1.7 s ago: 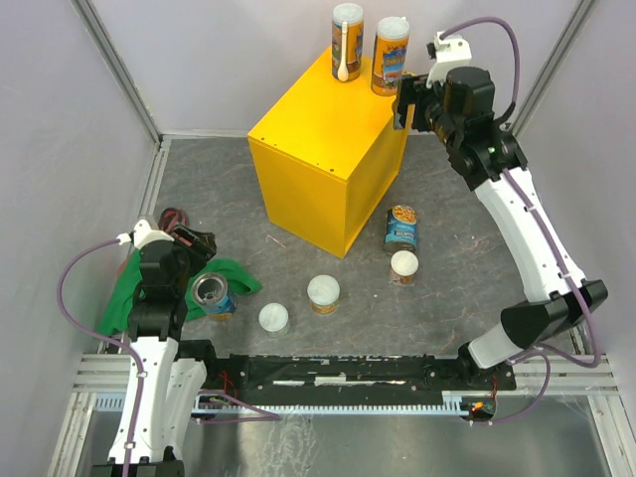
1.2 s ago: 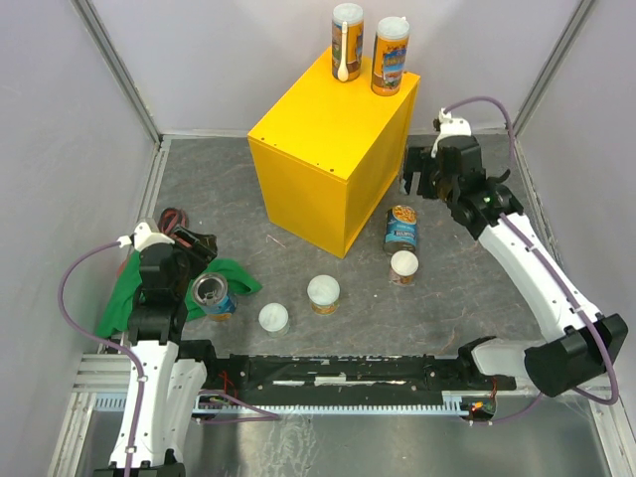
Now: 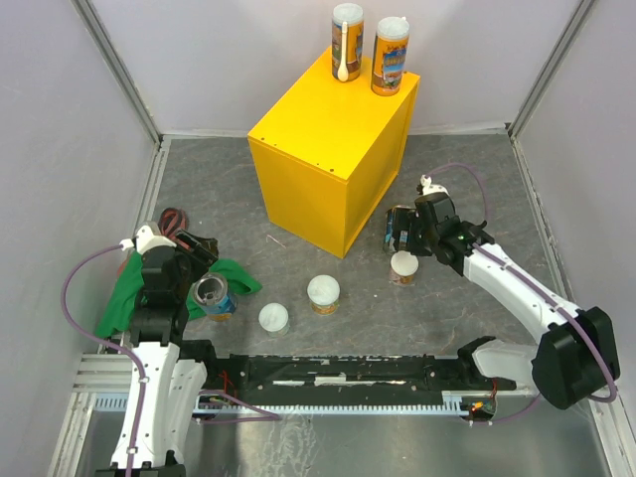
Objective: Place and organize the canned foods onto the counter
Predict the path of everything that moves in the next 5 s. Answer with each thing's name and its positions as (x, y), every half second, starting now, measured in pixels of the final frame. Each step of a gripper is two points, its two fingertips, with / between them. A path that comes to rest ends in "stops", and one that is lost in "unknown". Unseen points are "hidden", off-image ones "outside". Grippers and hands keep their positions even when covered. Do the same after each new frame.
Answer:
dark blue soup can: (401, 230) (401, 230) (401, 230) (401, 230) (401, 230) hidden (399, 232) (401, 232) (402, 232) (404, 237) (405, 245)
robot's right gripper: (390, 243)/(423, 246) (386, 245)/(418, 246) (387, 246)/(420, 247) (384, 245)/(416, 246) (381, 242)/(412, 244) (379, 235)/(409, 242) (381, 235)/(408, 241) (386, 239)/(415, 244) (389, 227)/(419, 232) (392, 220)/(422, 224) (391, 199)/(424, 203)

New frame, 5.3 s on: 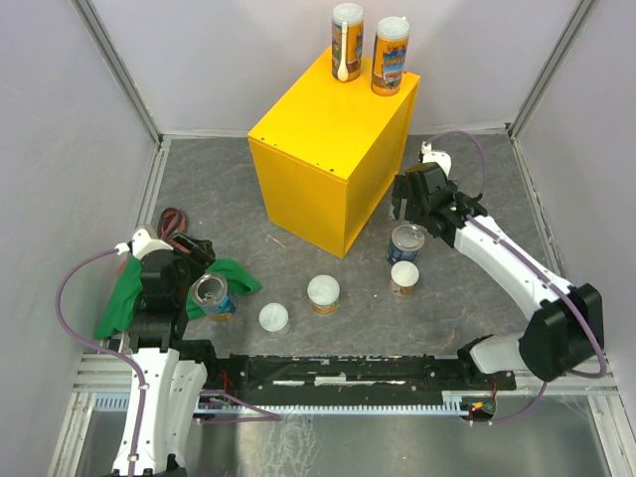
dark blue soup can: (405, 245) (405, 246) (404, 246) (403, 245) (401, 244) (401, 243) (401, 243) (405, 225) (413, 189) (423, 139) (417, 109)
robot's right gripper: (398, 209)/(433, 213) (399, 235)/(434, 236) (395, 242)/(430, 241) (392, 244)/(426, 243) (391, 238)/(423, 236) (390, 236)/(422, 234) (393, 236)/(425, 232) (397, 220)/(430, 215) (403, 180)/(440, 176) (414, 125)/(456, 121) (407, 90)/(451, 85)

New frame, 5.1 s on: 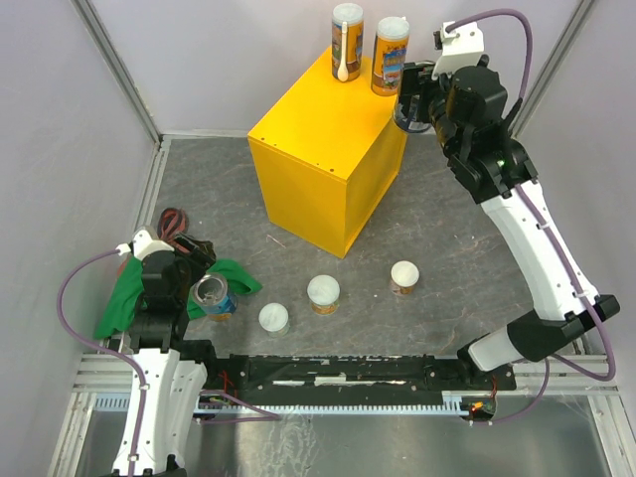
dark blue soup can: (414, 101) (383, 94) (350, 91) (329, 85) (326, 80) stops
robot's left gripper: (190, 259)/(208, 243) (189, 258)/(206, 243) (185, 258)/(202, 242) (186, 258)/(204, 242) (189, 258)/(207, 243) (189, 258)/(206, 242) (189, 256)/(207, 242) (188, 258)/(207, 244) (188, 261)/(207, 246) (188, 268)/(208, 249) (164, 277)/(180, 249)
robot's right gripper: (403, 85)/(448, 80) (370, 79)/(410, 70) (334, 77)/(371, 65) (311, 73)/(347, 59) (307, 68)/(343, 54) (305, 67)/(343, 53) (304, 65)/(342, 51) (304, 61)/(343, 46) (331, 19)/(379, 3) (300, 113)/(340, 85) (244, 253)/(266, 211)

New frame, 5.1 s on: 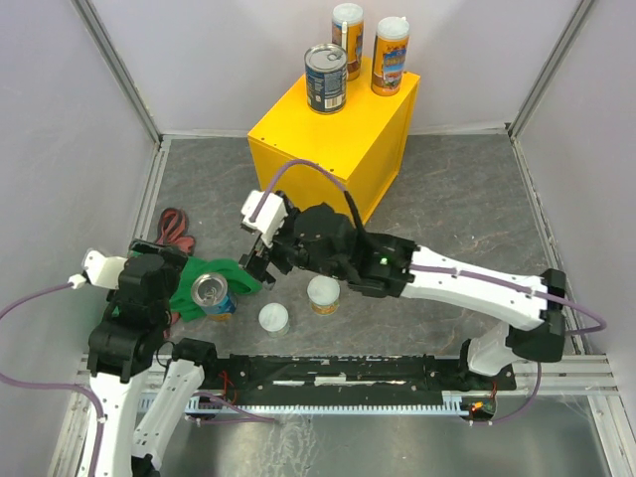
light blue soup can: (214, 296) (214, 296) (214, 296) (213, 296) (213, 296) (213, 295) (219, 295) (229, 295) (232, 278) (239, 249) (245, 217)
robot's left gripper: (159, 277)/(173, 247) (146, 279)/(156, 248) (145, 284)/(155, 253) (148, 280)/(156, 250) (149, 278)/(161, 247) (146, 278)/(158, 248) (148, 280)/(160, 251) (147, 280)/(158, 251) (147, 275)/(158, 247) (150, 268)/(159, 240) (151, 268)/(160, 239)
robot's right gripper: (241, 262)/(262, 221) (229, 304)/(243, 269) (220, 316)/(232, 283) (213, 312)/(225, 280) (205, 307)/(218, 276) (204, 304)/(215, 275) (214, 307)/(225, 277) (220, 306)/(231, 274) (223, 289)/(234, 253) (236, 273)/(248, 234) (235, 233)/(252, 190)

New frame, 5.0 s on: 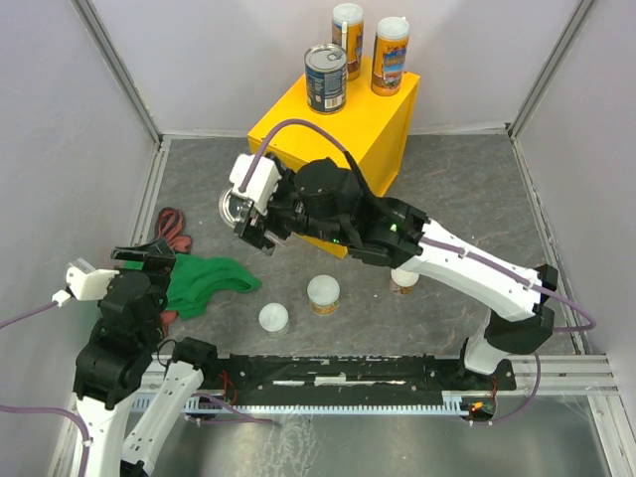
light blue soup can: (245, 215) (284, 164) (323, 118) (344, 106) (361, 100) (364, 98) (366, 97) stops
robot's left gripper: (151, 268)/(161, 240) (154, 269)/(164, 241) (156, 269)/(167, 241) (157, 269)/(167, 242) (158, 268)/(169, 240) (160, 265)/(170, 238) (168, 262)/(178, 235) (165, 268)/(175, 242) (157, 272)/(169, 246) stops
robot's right gripper: (237, 225)/(255, 183) (270, 131)/(304, 93) (307, 112)/(343, 85) (330, 94)/(370, 74) (343, 95)/(382, 81) (350, 90)/(389, 81) (350, 85)/(389, 79) (349, 83)/(388, 78) stops

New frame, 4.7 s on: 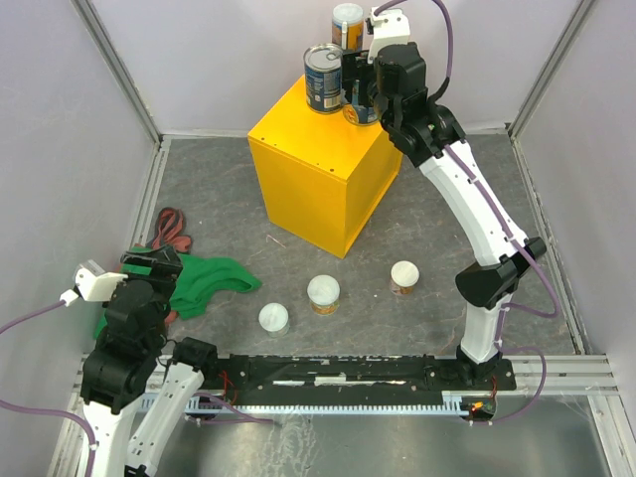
robot's left gripper: (155, 271)/(168, 246) (156, 271)/(169, 245) (156, 271)/(169, 246) (156, 272)/(168, 247) (157, 272)/(169, 247) (157, 273)/(169, 247) (156, 273)/(169, 248) (157, 272)/(169, 247) (157, 271)/(169, 246) (171, 266)/(183, 242) (180, 263)/(192, 240)
robot's right gripper: (348, 78)/(387, 73) (353, 81)/(393, 76) (353, 82)/(393, 76) (350, 82)/(392, 75) (347, 77)/(389, 70) (348, 74)/(389, 67) (347, 72)/(389, 65) (352, 56)/(396, 49) (371, 63)/(417, 57) (387, 138)/(429, 130) (364, 237)/(397, 219)

